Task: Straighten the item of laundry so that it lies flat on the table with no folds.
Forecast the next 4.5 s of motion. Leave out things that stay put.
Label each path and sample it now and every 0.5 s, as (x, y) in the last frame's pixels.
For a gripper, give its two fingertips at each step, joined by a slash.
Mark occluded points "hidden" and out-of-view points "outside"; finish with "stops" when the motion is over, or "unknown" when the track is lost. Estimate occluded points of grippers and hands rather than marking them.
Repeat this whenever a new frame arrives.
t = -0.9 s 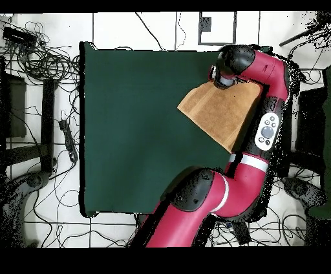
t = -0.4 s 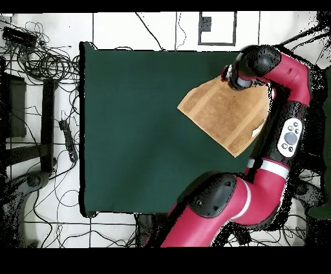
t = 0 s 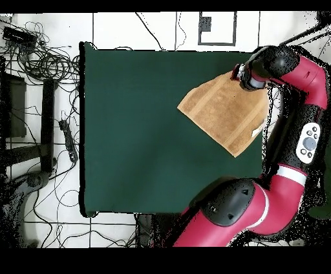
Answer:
gripper: (234, 78)/(243, 82) (233, 74)/(243, 78) (230, 76)/(240, 79) (228, 78)/(237, 82) (226, 80)/(236, 83) (225, 80)/(235, 84) (228, 71)/(237, 74) (229, 66)/(238, 69) (219, 73)/(228, 76) (218, 75)/(227, 78)

